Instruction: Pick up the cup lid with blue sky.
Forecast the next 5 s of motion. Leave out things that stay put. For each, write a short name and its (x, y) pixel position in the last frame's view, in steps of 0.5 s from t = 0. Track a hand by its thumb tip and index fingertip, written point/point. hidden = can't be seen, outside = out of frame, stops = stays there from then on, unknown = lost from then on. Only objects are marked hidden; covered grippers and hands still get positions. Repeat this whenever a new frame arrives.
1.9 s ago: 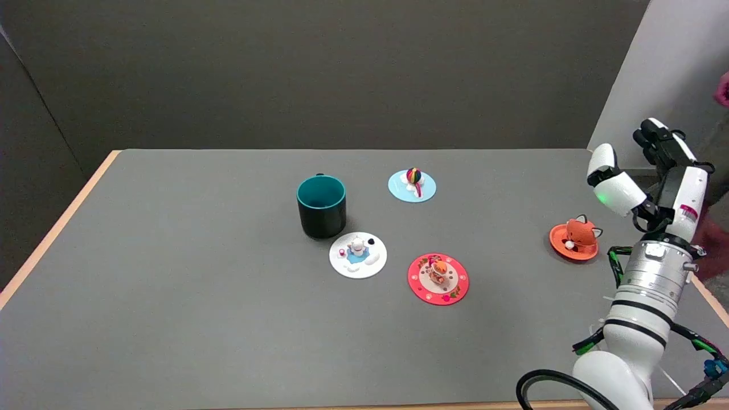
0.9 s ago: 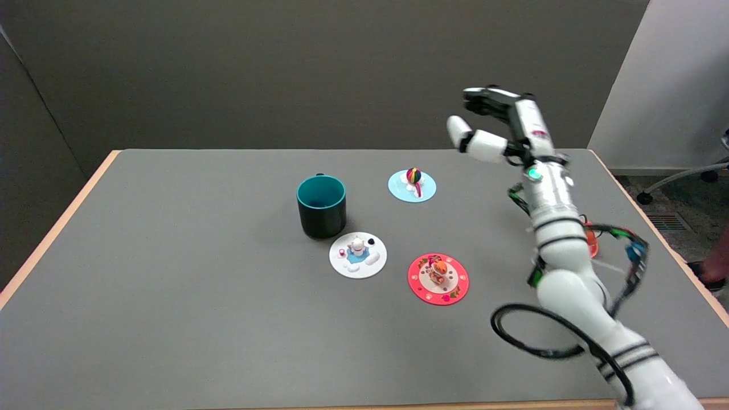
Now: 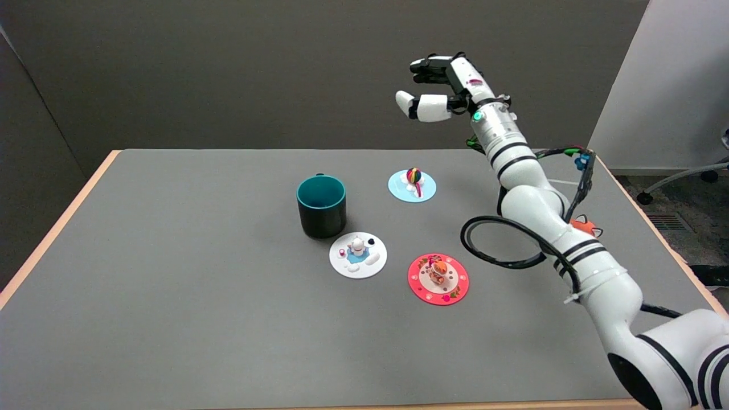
white five-fingered robot hand: (399, 95)/(411, 65) (386, 123)/(395, 89) (401, 142)/(411, 112) (400, 162)/(410, 133) (400, 181)/(408, 154) (402, 187)/(411, 163) (403, 182)/(413, 160) (405, 182)/(413, 164) stops

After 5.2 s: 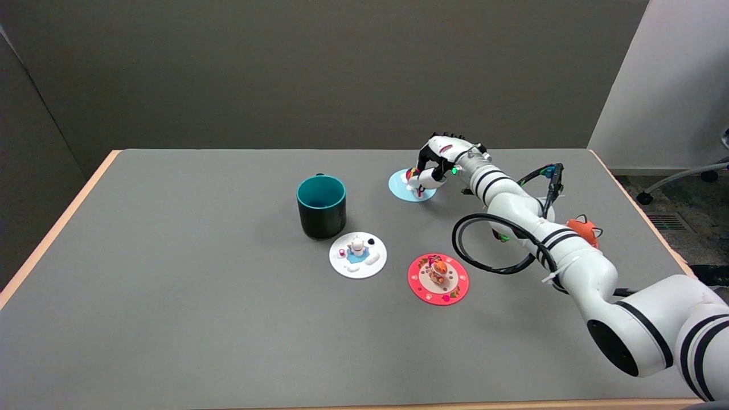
white five-fingered robot hand: (410, 180)/(418, 169) (410, 180)/(418, 168) (410, 175)/(418, 166) (409, 177)/(414, 166) (408, 178)/(411, 166) (405, 177)/(407, 163) (402, 178)/(405, 158) (400, 178)/(404, 150) (401, 178)/(405, 157) (402, 179)/(406, 165) (402, 179)/(408, 167)

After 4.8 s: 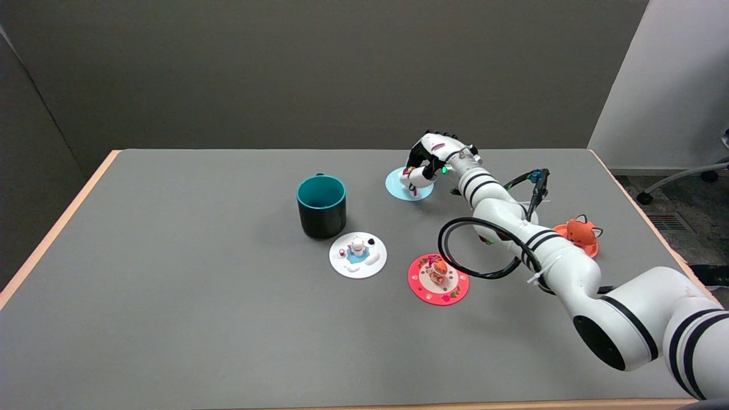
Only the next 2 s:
light blue cup lid with balloon knob: (409, 183) (410, 185) (408, 182) (397, 174) (380, 164)
white five-fingered robot hand: (402, 179)/(408, 166) (403, 180)/(409, 168) (401, 178)/(408, 166) (393, 172)/(399, 158) (380, 165)/(385, 148)

